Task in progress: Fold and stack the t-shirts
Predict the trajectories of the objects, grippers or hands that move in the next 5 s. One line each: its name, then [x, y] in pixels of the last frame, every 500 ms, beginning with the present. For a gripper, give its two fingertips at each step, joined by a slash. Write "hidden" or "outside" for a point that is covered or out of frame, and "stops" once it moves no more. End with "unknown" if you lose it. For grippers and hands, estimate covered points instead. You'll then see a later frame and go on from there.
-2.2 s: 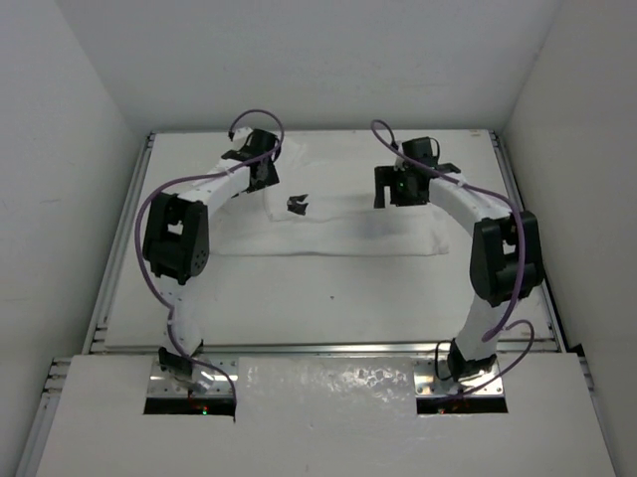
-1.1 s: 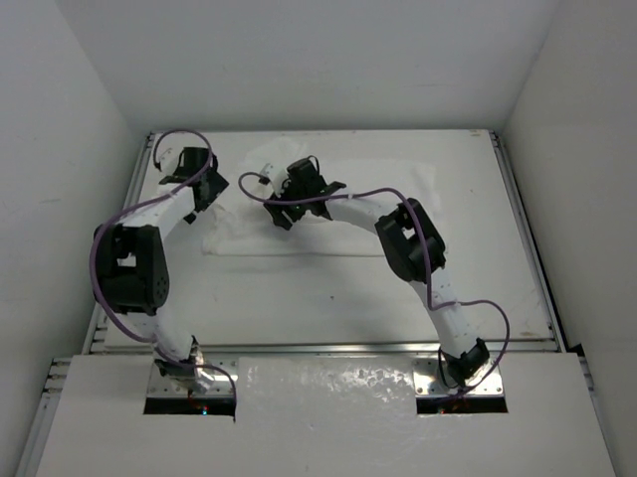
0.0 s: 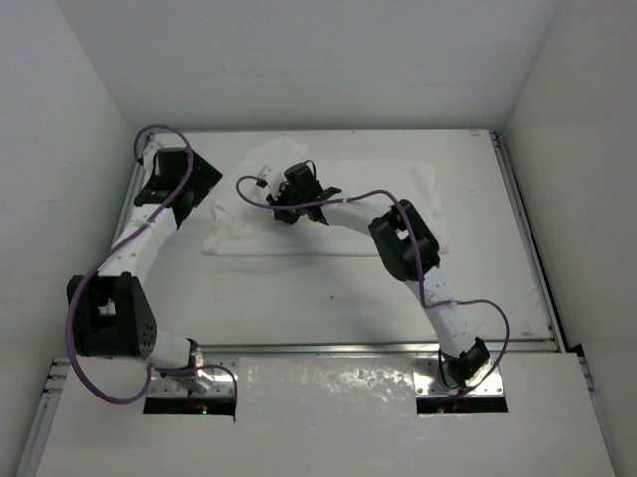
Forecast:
left gripper: [222, 176]/[186, 215] [235, 179]/[200, 211] [238, 182]/[202, 213] [236, 179]/[201, 210] [238, 178]/[203, 209] [239, 177]/[205, 206] [241, 176]/[207, 203] [253, 160]/[220, 182] [265, 141]/[237, 156] [264, 145]/[241, 157] [264, 149]/[244, 161]
right gripper: [272, 211]/[291, 224] [287, 208]/[301, 216] [280, 215]/[297, 220] [275, 217]/[292, 223] [280, 215]/[294, 220] [293, 212]/[301, 216] [300, 201]/[309, 201] [324, 201]/[349, 197] [364, 210]/[392, 210] [366, 213]/[396, 216] [378, 203]/[407, 208]

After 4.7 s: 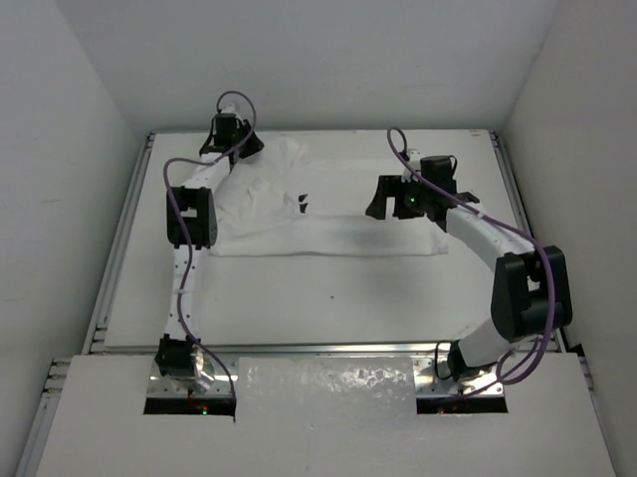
white t-shirt: [324, 204] [324, 204] [324, 204] [324, 204] [324, 204] [324, 206] [324, 209] [324, 216] [324, 223] [325, 226] [325, 229]
left gripper: [264, 146]/[244, 158] [265, 152]/[245, 164] [268, 142]/[248, 156] [270, 139]/[255, 150] [272, 135]/[263, 143] [271, 139]/[266, 144] [264, 150]/[261, 154] [256, 169]/[253, 174] [246, 192]/[244, 197] [239, 208]/[237, 213] [236, 222]/[235, 227]
right gripper: [366, 214]/[397, 219] [390, 193]/[416, 198] [402, 156]/[422, 159] [410, 161]/[424, 164] [418, 167]/[426, 170] [419, 174]/[423, 178] [416, 183]/[420, 187] [424, 192]/[428, 196] [431, 206]/[435, 210] [433, 210]/[437, 215] [432, 222]/[435, 227]

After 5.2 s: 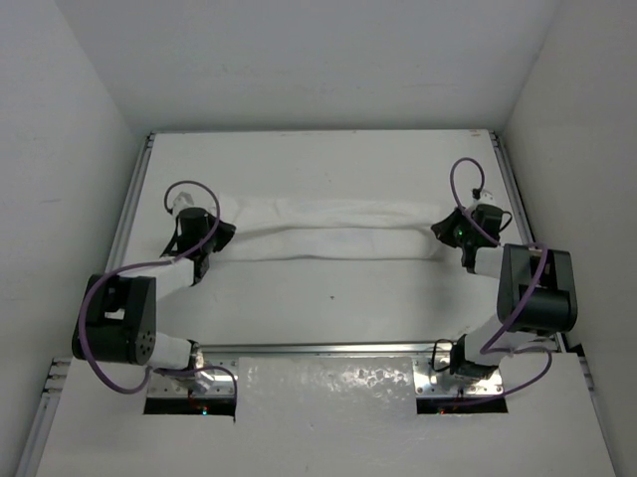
left gripper: [236, 227]/[235, 232] [235, 231]/[234, 236] [242, 242]/[236, 250] [245, 243]/[225, 263] [255, 230]/[225, 253] [265, 225]/[233, 243] [276, 220]/[242, 234] [274, 220]/[263, 225] [275, 252]/[271, 256] [271, 246]/[245, 262] [257, 233]/[234, 251]
right gripper: [431, 227]/[434, 232] [436, 237]/[439, 243] [428, 239]/[436, 251] [398, 242]/[415, 255] [380, 244]/[403, 257] [379, 246]/[403, 258] [378, 248]/[402, 260] [377, 248]/[402, 260] [379, 248]/[403, 260] [382, 250]/[405, 261] [390, 246]/[412, 258]

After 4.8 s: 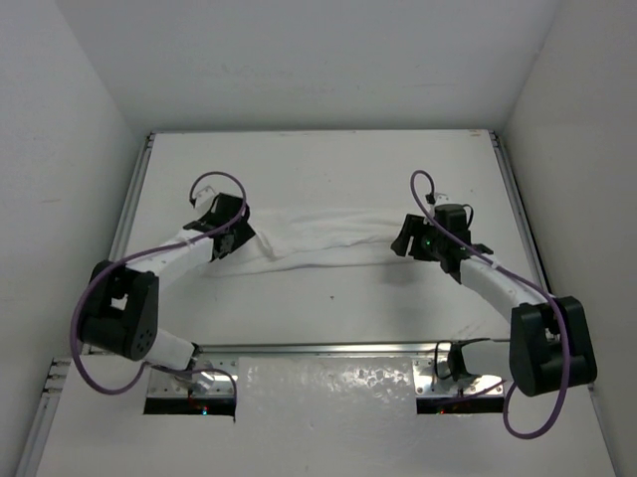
white t-shirt: [318, 238] [318, 238] [318, 238] [318, 238] [318, 238] [318, 238] [318, 231] [333, 239] [345, 248] [348, 248] [349, 235]
left gripper: [256, 234]/[225, 255] [261, 233]/[255, 240] [249, 260]/[247, 266] [254, 248]/[226, 270] [239, 220]/[208, 252] [237, 208]/[206, 239] [258, 183]/[246, 194] [309, 159]/[287, 167] [308, 167]/[276, 183] [306, 221]/[290, 233] [328, 232]/[316, 238]
right gripper: [391, 246]/[413, 258] [388, 245]/[411, 257] [387, 245]/[411, 257] [383, 248]/[408, 259] [409, 236]/[433, 245] [413, 241]/[438, 250] [397, 262]/[412, 269] [360, 266]/[385, 274] [327, 235]/[357, 238] [326, 194]/[342, 193] [352, 177]/[364, 181]

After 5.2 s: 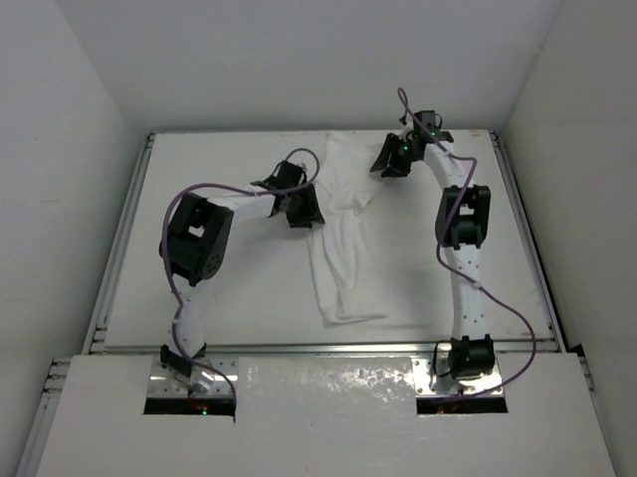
white t-shirt: [347, 226] [330, 221] [328, 221] [327, 223] [329, 226] [329, 251] [330, 256] [330, 256] [330, 255] [331, 246] [332, 227]
left gripper: [324, 222]/[311, 228] [304, 235]/[291, 241] [294, 267]/[282, 275] [284, 284]/[276, 291] [282, 308]/[277, 312] [295, 338]/[290, 343] [304, 342]/[299, 346] [306, 336]/[302, 340] [305, 333]/[301, 337] [304, 308]/[301, 313] [307, 254]/[304, 259]
right gripper: [370, 171]/[382, 176] [363, 200]/[381, 204] [341, 245]/[366, 245] [329, 298]/[348, 298] [322, 319]/[327, 324] [374, 327]/[382, 336] [353, 344]/[378, 351] [341, 351]/[364, 355] [335, 348]/[351, 352] [344, 323]/[349, 327] [351, 273]/[355, 277]

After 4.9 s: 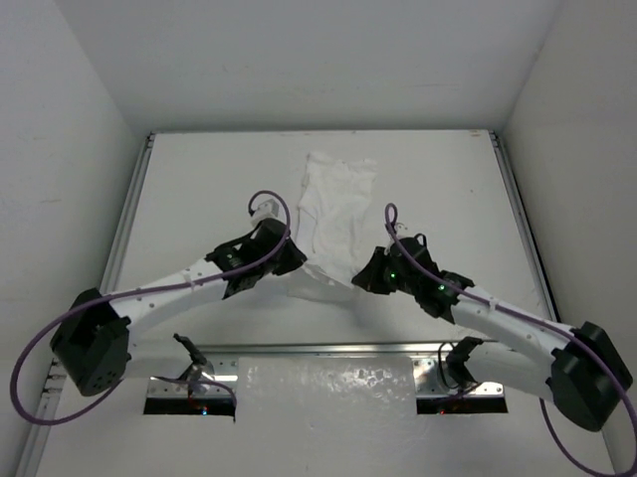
left gripper: [307, 258]/[304, 263] [309, 239]/[306, 243] [317, 221]/[294, 232] [318, 212]/[290, 226] [318, 222]/[312, 230] [328, 231]/[323, 234] [326, 216]/[321, 219] [316, 238]/[312, 242] [307, 259]/[302, 264] [303, 274]/[299, 278] [307, 286]/[303, 290]
right gripper: [351, 280]/[355, 284] [349, 249]/[353, 253] [346, 232]/[359, 237] [343, 218]/[363, 223] [345, 217]/[358, 221] [340, 230]/[347, 232] [343, 221]/[350, 224] [345, 242]/[356, 246] [347, 264]/[362, 267] [353, 277]/[365, 281] [362, 286]/[366, 290]

